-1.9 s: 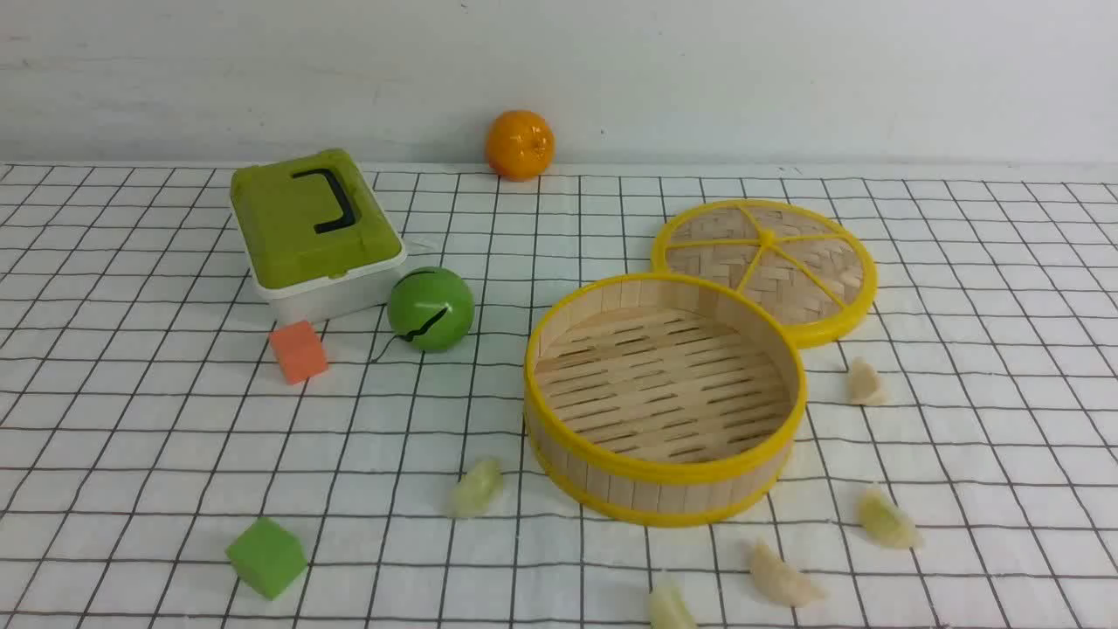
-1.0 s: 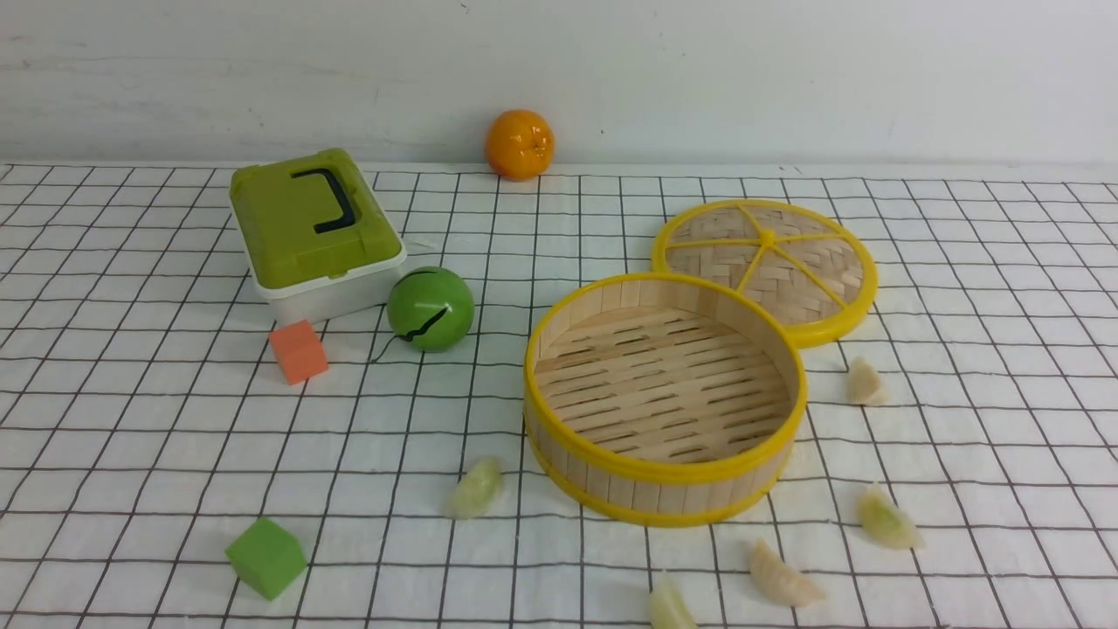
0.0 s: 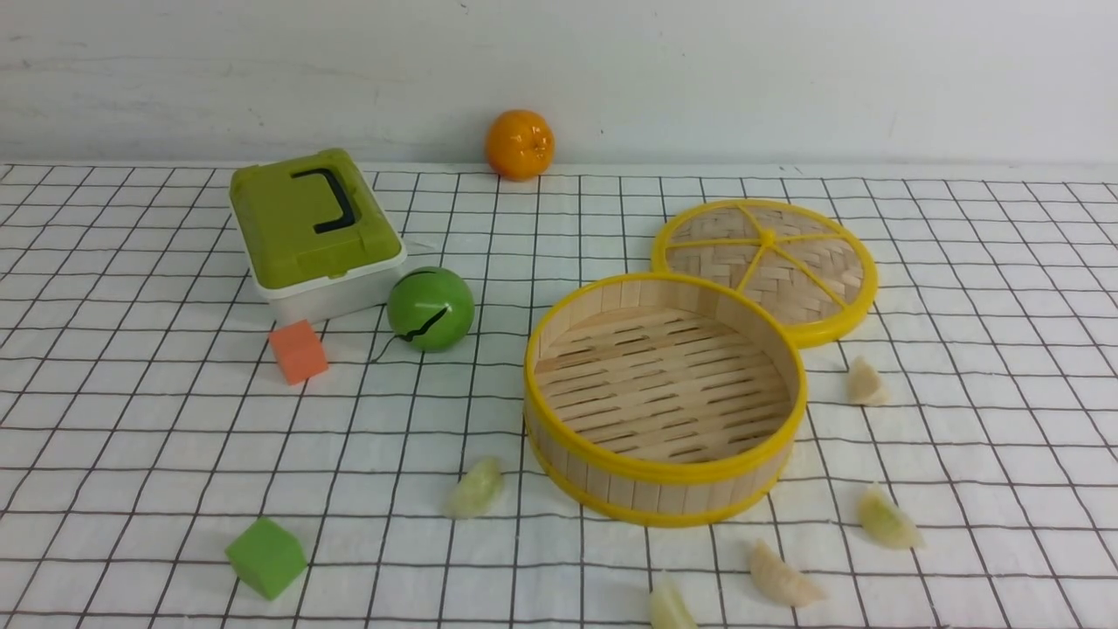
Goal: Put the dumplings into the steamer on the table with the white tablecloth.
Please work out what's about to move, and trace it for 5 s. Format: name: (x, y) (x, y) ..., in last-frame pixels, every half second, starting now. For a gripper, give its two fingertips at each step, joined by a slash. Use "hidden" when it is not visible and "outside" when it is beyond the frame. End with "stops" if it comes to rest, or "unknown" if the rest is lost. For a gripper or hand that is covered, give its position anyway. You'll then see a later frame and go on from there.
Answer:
pale green dumpling: (475, 487) (475, 487) (475, 487) (475, 487) (475, 487) (475, 487) (475, 487) (475, 487) (472, 480) (662, 318) (667, 342)
robot's left gripper: outside outside outside outside/(0, 598) outside (56, 536)/(57, 536) (299, 515)/(335, 528) (431, 462)/(498, 490) (463, 476)/(497, 490) (656, 315)/(692, 315) (647, 349)/(702, 349)
robot's right gripper: outside outside outside outside outside outside (984, 540)/(985, 539) (1001, 571)/(1002, 569) (1016, 564)/(1018, 561) (1013, 542)/(1016, 538) (1013, 574)/(1017, 569)

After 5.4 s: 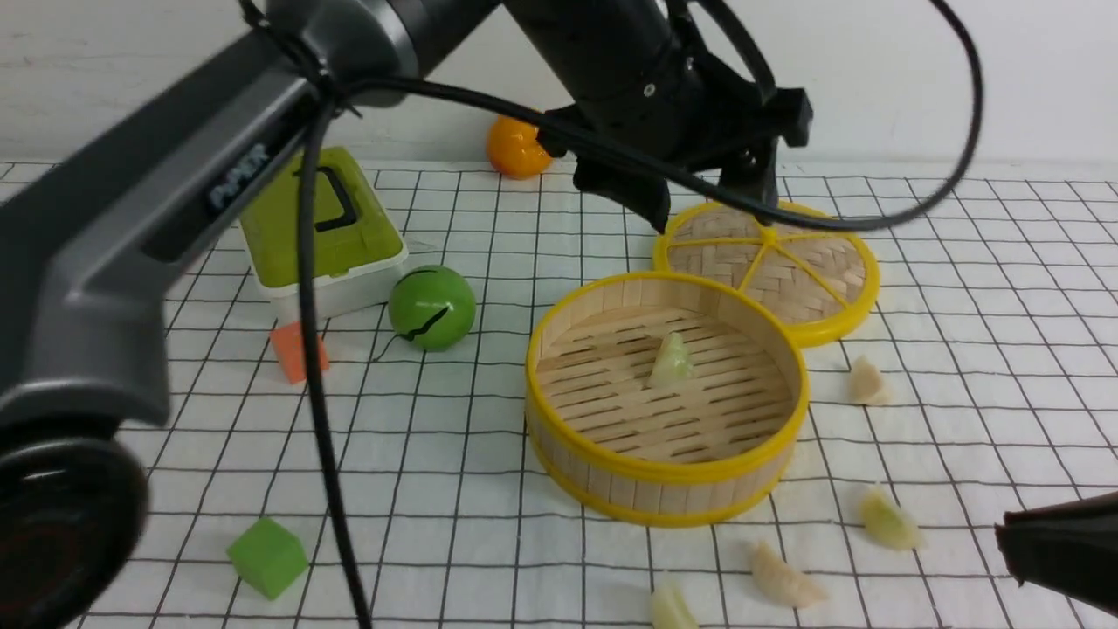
pale green dumpling: (671, 606) (671, 606) (674, 599) (645, 491) (596, 346) (589, 357) (584, 349) stops
pale pink dumpling: (784, 577) (784, 577) (784, 577) (784, 577) (784, 577) (784, 577) (784, 577) (784, 577) hidden hidden (627, 424)
robot's left gripper: (672, 215)/(768, 216) (590, 524)/(668, 538) (646, 620)/outside (673, 415)/(708, 425) (572, 352)/(599, 355) (559, 334)/(614, 340) (438, 193)/(456, 197) (199, 527)/(199, 527) outside outside outside
robot's right gripper: (1006, 553)/(1011, 547) (1050, 548)/(1056, 540) (1054, 579)/(1061, 568) (1061, 592)/(1069, 578) (1064, 593)/(1074, 577) (1035, 577)/(1048, 562) (888, 568)/(899, 552) (792, 605)/(842, 545) (780, 589)/(798, 571) (670, 353)/(694, 340) (597, 439)/(645, 413)

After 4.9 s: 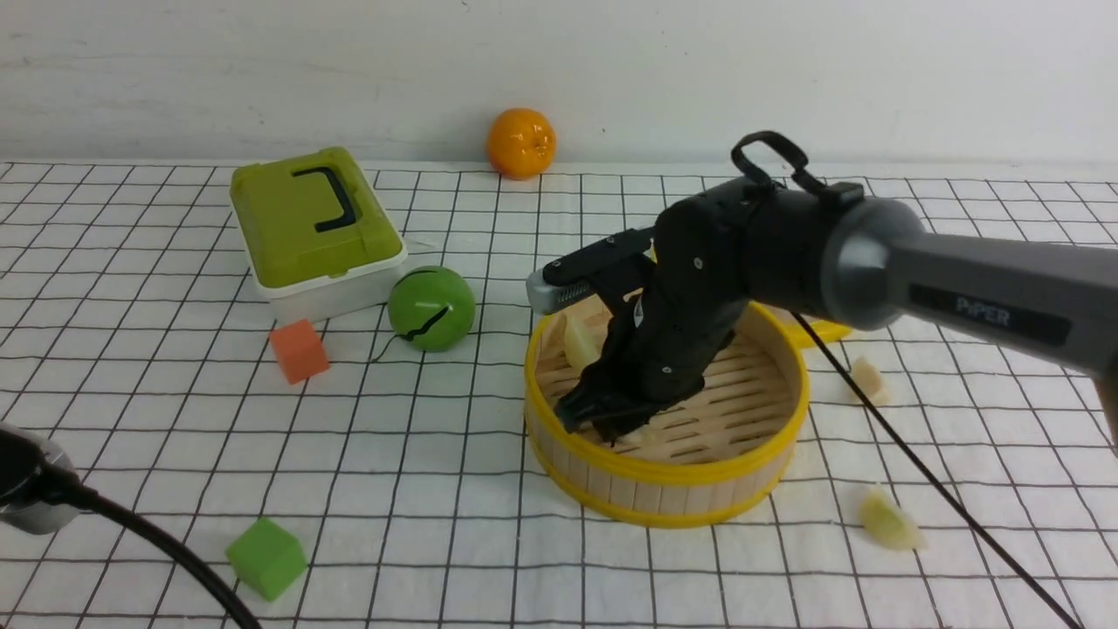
pale green dumpling: (887, 519) (887, 519) (887, 519) (865, 491) (731, 378) (717, 429) stops
cream white dumpling: (866, 381) (866, 381) (866, 381) (866, 381) (866, 381) (866, 381) (876, 385) (862, 339) hidden hidden (735, 367)
robot's right gripper: (601, 430)/(635, 410) (721, 411)/(785, 373) (859, 528)/(918, 493) (861, 506)/(885, 491) (699, 410)/(724, 400) (727, 387)/(802, 364) (857, 400)/(915, 394) (861, 364)/(891, 360) (727, 372)/(756, 364) (727, 296)/(782, 283) (844, 248)/(876, 240)

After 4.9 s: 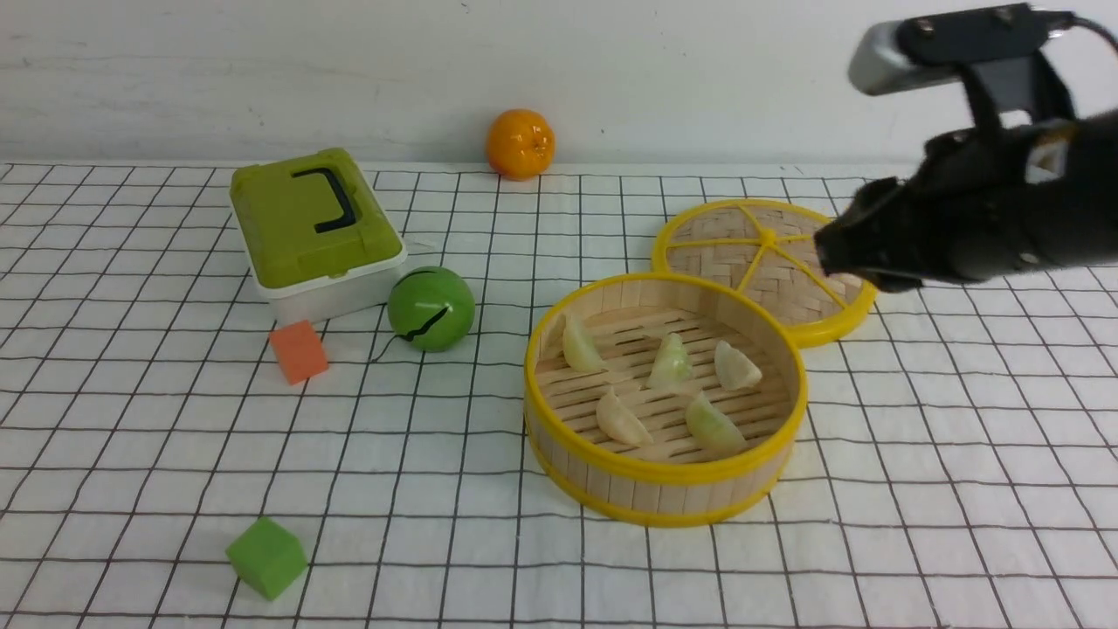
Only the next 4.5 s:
robot's right gripper: (812, 246)/(855, 236) (1003, 278)/(1003, 278) (1030, 267)/(1031, 267) (1096, 294)/(1098, 294) outside outside stops

